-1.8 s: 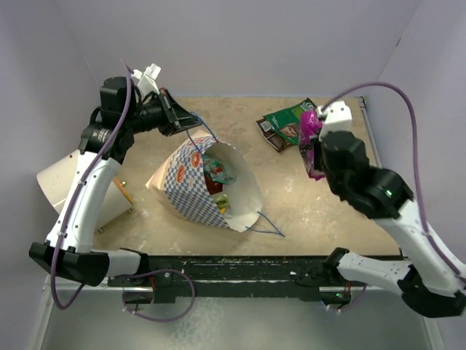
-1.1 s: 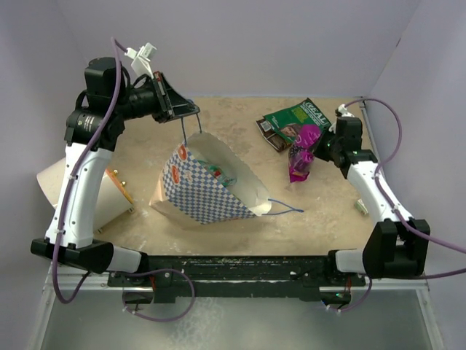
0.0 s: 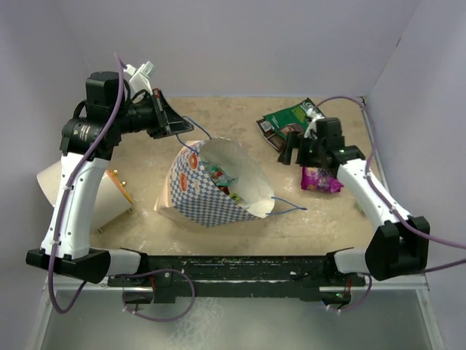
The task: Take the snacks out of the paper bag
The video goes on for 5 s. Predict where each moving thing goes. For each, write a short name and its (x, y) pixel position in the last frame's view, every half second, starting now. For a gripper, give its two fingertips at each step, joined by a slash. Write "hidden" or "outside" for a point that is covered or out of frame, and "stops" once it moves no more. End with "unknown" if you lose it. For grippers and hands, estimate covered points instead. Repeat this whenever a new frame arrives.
blue checkered paper bag: (213, 184) (195, 184) (177, 184) (181, 186) stops
red chip bag: (218, 188) (202, 180) (187, 173) (189, 177) (191, 177) (191, 177) (191, 177) (190, 179) stops
teal snack bag: (218, 177) (208, 174) (198, 172) (201, 173) (203, 172) (204, 171) stops
orange snack bag: hidden hidden (167, 176) (174, 179) (179, 183) stops
small yellow candy packet: hidden hidden (167, 205) (175, 209) (183, 213) (185, 213) (186, 213) (185, 211) (187, 213) stops
small light green packet: (233, 199) (208, 201) (185, 202) (190, 207) (195, 208) (196, 208) (197, 208) (196, 207) (197, 208) stops
robot's left gripper: (193, 126)/(193, 126) (189, 113)/(189, 113) (192, 123)/(192, 123) (197, 126)/(197, 126) (201, 126)/(201, 126) (200, 127)/(200, 127) (199, 127)/(199, 127) (200, 131)/(200, 131) (199, 128)/(199, 128) stops
robot's right gripper: (280, 159)/(300, 161) (258, 192)/(268, 191) (216, 202)/(226, 199) (237, 186)/(248, 175) (203, 216)/(209, 204) (185, 184)/(194, 175) (173, 169)/(188, 159) (179, 160)/(185, 155) (181, 169)/(181, 169) (191, 196)/(197, 187) (173, 180)/(185, 166)

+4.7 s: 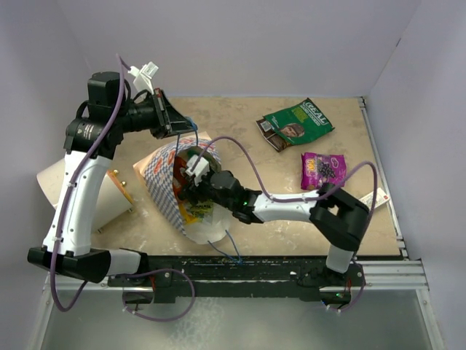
red chip bag: (188, 179) (191, 183) (199, 190) (210, 200) (220, 187) (270, 168) (308, 118) (314, 110) (297, 120) stops
teal snack bag: (202, 168) (202, 171) (215, 195) (243, 241) stops
small yellow candy packet: (188, 214) (188, 214) (190, 214) (196, 213) stops
small light green packet: (199, 210) (199, 210) (202, 210) (205, 207) (206, 206) stops
robot's left gripper: (197, 126)/(197, 126) (197, 126)/(197, 126) (195, 122)/(195, 122) (197, 116)/(197, 116) (198, 116)/(198, 116) (198, 117)/(198, 117) (200, 120)/(200, 120) (203, 121)/(203, 121) (203, 119)/(203, 119) (204, 117)/(204, 117) (203, 121)/(203, 121)
robot's right gripper: (181, 190)/(193, 175) (176, 175)/(180, 171) (186, 179)/(186, 179) (199, 179)/(199, 179) (207, 175)/(207, 175) (269, 138)/(269, 138) (326, 96)/(326, 96) (314, 85)/(314, 85) (277, 120)/(287, 111) (259, 192)/(273, 184) (258, 222)/(274, 222)

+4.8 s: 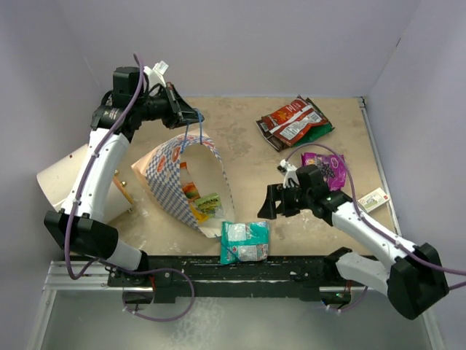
blue checkered paper bag: (186, 181) (186, 182) (186, 182) (183, 173) (192, 162) (204, 151) (204, 143) stops
teal snack bag: (244, 242) (244, 242) (244, 241) (244, 183) (250, 160) (250, 145) (248, 112) (263, 94) (281, 97) (290, 127) (290, 129)
orange snack bag: (186, 184) (186, 184) (186, 184) hidden hidden (207, 160) hidden hidden hidden hidden hidden
small yellow candy packet: (198, 213) (197, 213) (197, 213) (213, 196) hidden (226, 180) hidden hidden hidden hidden hidden
small light green packet: (208, 205) (208, 205) (208, 205) (214, 187) (226, 176) (237, 171) (234, 153) (231, 145) stops
robot's left gripper: (203, 117)/(203, 117) (204, 121)/(204, 121) (204, 122)/(204, 122) (198, 103)/(198, 103) (197, 92)/(197, 92) (180, 104)/(180, 104) (160, 110)/(160, 110) (157, 108)/(157, 108) (158, 110)/(158, 110) (164, 112)/(164, 112) (171, 121)/(171, 121)
robot's right gripper: (259, 214)/(274, 211) (254, 224)/(267, 225) (258, 227)/(258, 227) (250, 174)/(250, 174) (255, 147)/(255, 147) (257, 131)/(257, 131) (254, 114)/(254, 114) (298, 72)/(298, 72) (294, 82)/(294, 82) (312, 117)/(320, 127) (272, 125)/(289, 127)

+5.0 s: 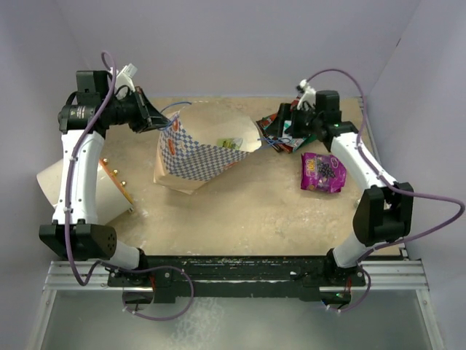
blue checkered paper bag: (202, 145) (194, 146) (195, 146) (195, 146) (199, 146) (201, 148) (204, 148) (181, 139) (194, 159) stops
orange snack bag: hidden hidden hidden hidden hidden hidden (210, 169) (176, 150) (183, 155) stops
small yellow candy packet: hidden hidden hidden hidden (227, 151) (227, 171) hidden (175, 172) (174, 175) stops
small light green packet: (230, 145) (218, 139) (217, 140) (217, 140) (221, 146) (218, 163) (225, 154) (198, 153) (204, 163) stops
robot's left gripper: (171, 122)/(171, 122) (171, 122)/(171, 122) (172, 124)/(172, 124) (173, 126)/(173, 126) (168, 112)/(168, 112) (164, 90)/(164, 90) (169, 83)/(169, 83) (178, 63)/(178, 63) (199, 105)/(199, 105) (198, 108)/(198, 108) (198, 110)/(198, 110)
robot's right gripper: (268, 130)/(285, 131) (274, 144)/(294, 148) (270, 116)/(283, 128) (266, 117)/(272, 125) (262, 125)/(262, 125) (235, 134)/(235, 134) (227, 174)/(227, 174) (205, 172)/(205, 172) (225, 200)/(230, 190) (206, 182)/(214, 161) (177, 170)/(193, 159)

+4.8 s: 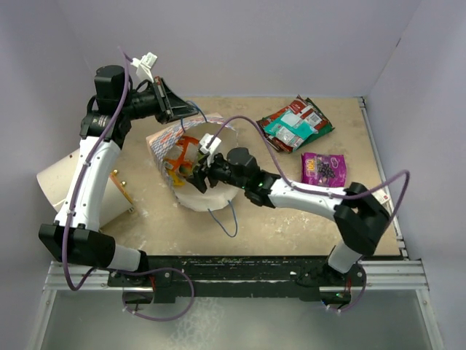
blue checkered paper bag: (194, 161) (195, 161) (190, 154) (186, 150) (188, 163) (191, 172) (194, 176) stops
orange snack bag: (183, 156) (182, 155) (180, 152) hidden (189, 160) (205, 155) (230, 147) (262, 126) (289, 115) (301, 115) hidden
small yellow candy packet: (175, 177) (176, 178) hidden hidden hidden hidden (177, 193) stops
small light green packet: (204, 164) (204, 164) (199, 160) (196, 155) (195, 170) (197, 180) (199, 182) stops
robot's left gripper: (198, 110)/(198, 110) (198, 111)/(198, 111) (199, 114)/(199, 114) (198, 117)/(198, 117) (191, 118)/(191, 118) (191, 113)/(191, 113) (190, 117)/(190, 117) (186, 123)/(186, 123) (190, 125)/(190, 125) (191, 120)/(191, 120) (193, 122)/(193, 122)
robot's right gripper: (186, 178)/(197, 163) (172, 163)/(190, 156) (163, 157)/(184, 154) (174, 160)/(176, 160) (184, 163)/(184, 163) (206, 159)/(206, 159) (222, 173)/(222, 173) (297, 106)/(297, 106) (315, 111)/(315, 110) (302, 120)/(312, 116) (293, 111)/(318, 103)

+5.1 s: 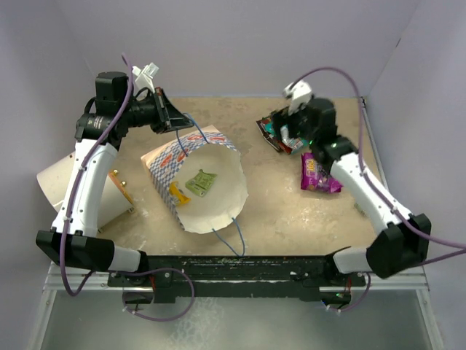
blue checkered paper bag: (197, 179) (196, 179) (195, 178) (192, 180) (190, 176) (188, 171) stops
small yellow candy packet: (178, 194) (178, 194) (178, 193) hidden hidden (187, 185) (212, 177) (288, 128) (299, 103) (294, 111) (289, 120)
robot's left gripper: (193, 122)/(193, 122) (193, 126)/(193, 126) (190, 123)/(190, 123) (191, 125)/(191, 125) (190, 124)/(190, 124) (177, 114)/(177, 114) (173, 114)/(173, 114) (172, 118)/(172, 118) (173, 121)/(173, 121) stops
robot's right gripper: (273, 125)/(296, 114) (230, 200)/(237, 173) (205, 212)/(200, 189) (184, 209)/(176, 189) (172, 189)/(172, 188) (185, 182)/(185, 182) (218, 176)/(218, 176) (289, 128)/(289, 128) (302, 98)/(302, 98) (302, 106)/(302, 106) (318, 109)/(337, 113)

